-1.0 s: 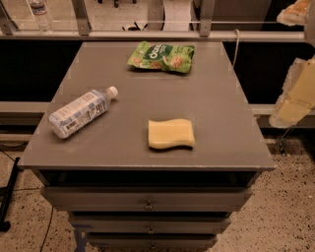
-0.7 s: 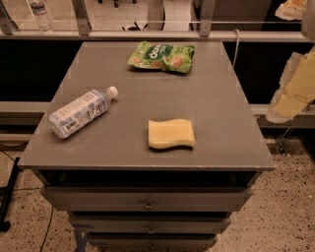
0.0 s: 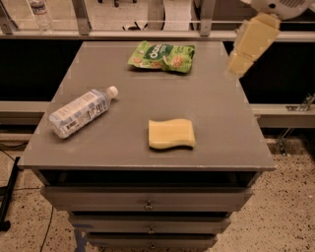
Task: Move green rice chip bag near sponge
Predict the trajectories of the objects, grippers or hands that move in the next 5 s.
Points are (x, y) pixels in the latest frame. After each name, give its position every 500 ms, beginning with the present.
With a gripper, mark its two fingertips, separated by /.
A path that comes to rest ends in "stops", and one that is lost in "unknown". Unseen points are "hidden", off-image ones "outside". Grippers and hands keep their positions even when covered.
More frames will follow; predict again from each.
robot gripper with yellow fingers: (230, 76)/(239, 0) (206, 58)/(215, 3) (205, 58)/(212, 5) (193, 54)/(200, 14) (183, 54)/(191, 23) (174, 58)/(183, 30) (167, 63)/(177, 37) (162, 67)/(172, 43) (160, 68)/(170, 46) (163, 63)/(169, 50) (167, 59)/(169, 53)

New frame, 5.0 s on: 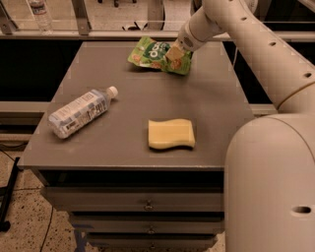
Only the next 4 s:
green rice chip bag: (160, 57) (161, 54) (161, 53) (161, 52) (160, 52) (160, 58) (163, 79) (163, 92) (166, 100)
robot gripper with yellow fingers: (167, 59)/(169, 53) (169, 53)/(171, 49) (168, 45)/(170, 41) (168, 43)/(170, 39) (167, 41)/(169, 37) (167, 46)/(169, 42) (170, 66)/(172, 61) (171, 79)/(173, 74) (174, 87)/(176, 82)

